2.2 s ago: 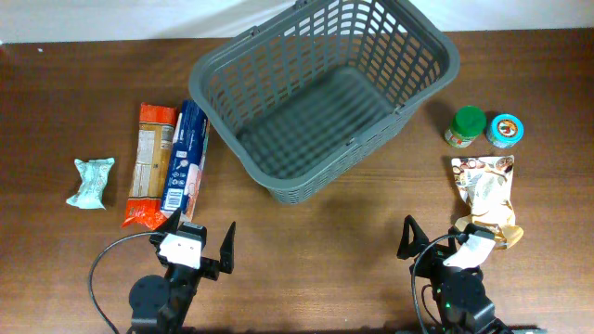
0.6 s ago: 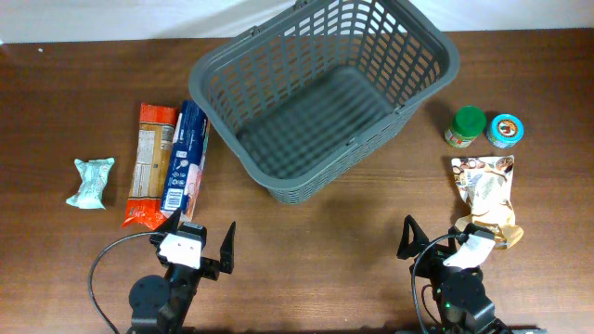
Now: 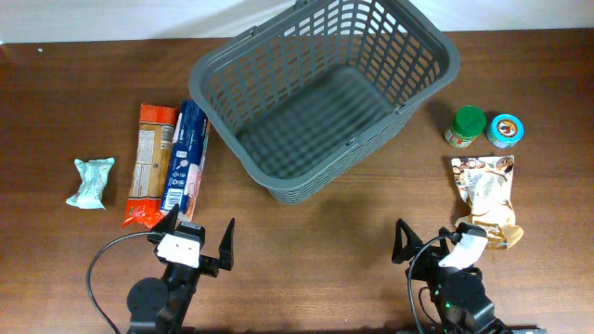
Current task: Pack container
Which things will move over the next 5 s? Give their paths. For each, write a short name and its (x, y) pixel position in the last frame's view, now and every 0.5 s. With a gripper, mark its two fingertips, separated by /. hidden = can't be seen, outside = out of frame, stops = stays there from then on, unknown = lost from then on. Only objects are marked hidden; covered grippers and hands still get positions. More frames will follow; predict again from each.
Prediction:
robot's left gripper: (184, 207)/(232, 219) (86, 121)/(145, 120) (69, 135)/(126, 129) (69, 131)/(125, 126) (126, 152)/(173, 151) (177, 137)/(214, 143) (212, 145)/(255, 153) (228, 160)/(273, 155) (242, 165)/(283, 152) (236, 162)/(272, 149) (222, 152)/(248, 142)
robot's right gripper: (400, 222)/(439, 229) (502, 151)/(560, 176) (463, 84)/(511, 99) (415, 49)/(458, 46) (417, 52)/(461, 50) (417, 55)/(460, 53) (417, 57)/(460, 55) (416, 59)/(460, 58) (416, 62)/(459, 61) (423, 69)/(451, 69) (429, 76)/(447, 77)

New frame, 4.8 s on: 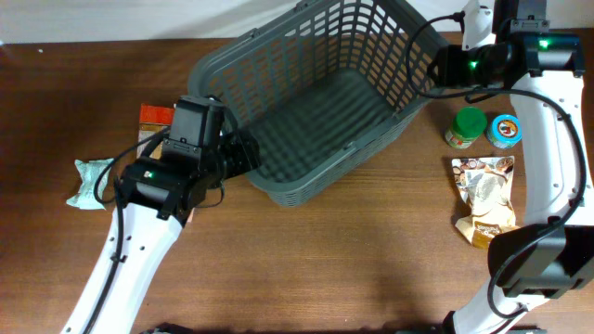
grey plastic basket: (323, 100) (322, 101) (321, 102) (322, 100) (316, 100) (316, 100) (316, 100) (313, 100) (306, 100) (307, 100) (314, 100)
robot's left gripper: (224, 156)/(255, 144) (218, 144)/(242, 136) (207, 117)/(232, 111) (194, 104)/(219, 99) (185, 91)/(210, 87) (191, 92)/(215, 88) (196, 82)/(218, 78) (198, 60)/(220, 58) (189, 53)/(216, 51) (160, 48)/(204, 47) (110, 68)/(157, 61)
robot's right gripper: (429, 72)/(448, 72) (432, 84)/(447, 85) (442, 85)/(459, 86) (443, 94)/(460, 95) (437, 102)/(456, 103) (428, 73)/(454, 74) (427, 96)/(438, 96) (422, 117)/(433, 118) (404, 114)/(418, 113) (416, 102)/(442, 103) (433, 89)/(464, 92)

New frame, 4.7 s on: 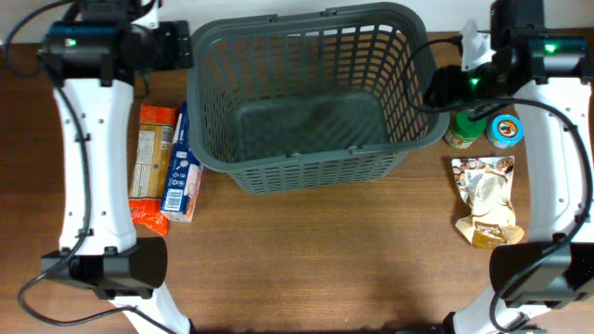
grey plastic basket: (314, 100) (314, 100) (314, 100) (314, 100) (314, 100) (317, 95) (322, 90) stops
robot's left gripper: (139, 50)/(185, 46) (110, 87)/(157, 80) (141, 104)/(164, 100) (158, 120)/(161, 120) (167, 166)/(180, 166) (205, 164)/(217, 165) (194, 169)/(215, 169) (71, 110)/(134, 97) (47, 98)/(113, 80) (53, 97)/(117, 80) (57, 102)/(121, 85)
robot's right gripper: (427, 98)/(454, 100) (438, 85)/(472, 86) (439, 84)/(474, 85) (443, 84)/(479, 85) (442, 84)/(480, 85) (442, 84)/(480, 85) (445, 86)/(486, 87) (519, 79)/(564, 91) (501, 98)/(539, 113) (456, 116)/(489, 126) (451, 118)/(483, 127)

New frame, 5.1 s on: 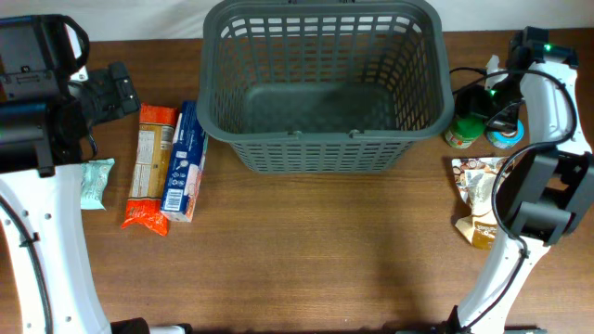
green-lidded jar: (465, 127) (465, 127) (465, 127) (468, 122) (463, 98) (435, 58) (408, 19) hidden hidden hidden (376, 83)
robot's right gripper: (451, 118)/(483, 127) (449, 122)/(476, 130) (455, 122)/(472, 128) (455, 125)/(473, 131) (473, 89)/(494, 95) (508, 16)/(531, 25) (403, 20)/(428, 19) (353, 40)/(377, 33) (344, 70)/(365, 65) (344, 96)/(364, 91) (345, 98)/(368, 92)

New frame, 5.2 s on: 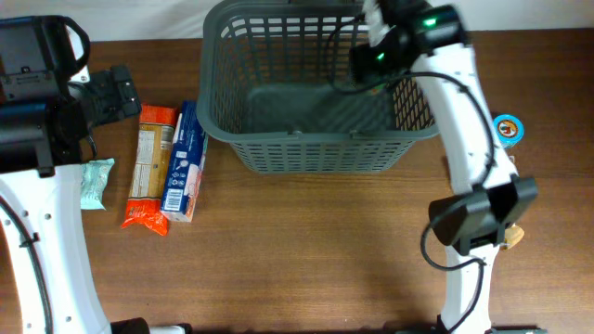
green-lidded jar: (376, 83) (377, 103) (377, 110) stops
small blue can: (505, 131) hidden (505, 131) (505, 131) (505, 131) (505, 131) (505, 132) (508, 128) (532, 64) (492, 16) (405, 15)
robot's right gripper: (356, 71)/(388, 64) (380, 46)/(411, 39) (481, 40)/(519, 44) (499, 99)/(537, 111) (498, 114)/(538, 129) (489, 127)/(527, 141) (499, 131)/(512, 137) (498, 130)/(513, 137) (524, 66)/(540, 75) outside (369, 22)/(391, 18)

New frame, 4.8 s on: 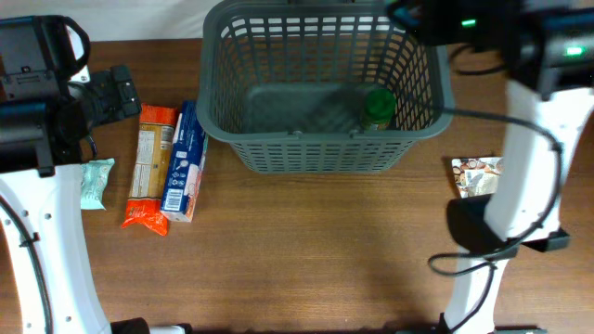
small blue can: (405, 15) hidden hidden (346, 106) (337, 113) (330, 106) (320, 96) (316, 92) stops
robot's right gripper: (395, 11)/(416, 8) (356, 51)/(376, 47) (348, 100)/(365, 97) (335, 106)/(351, 103) (327, 113)/(347, 108) (331, 104)/(357, 98) (353, 53)/(392, 43) (479, 32)/(524, 35) (495, 102)/(534, 113) (466, 165)/(502, 177) (459, 190)/(494, 201)

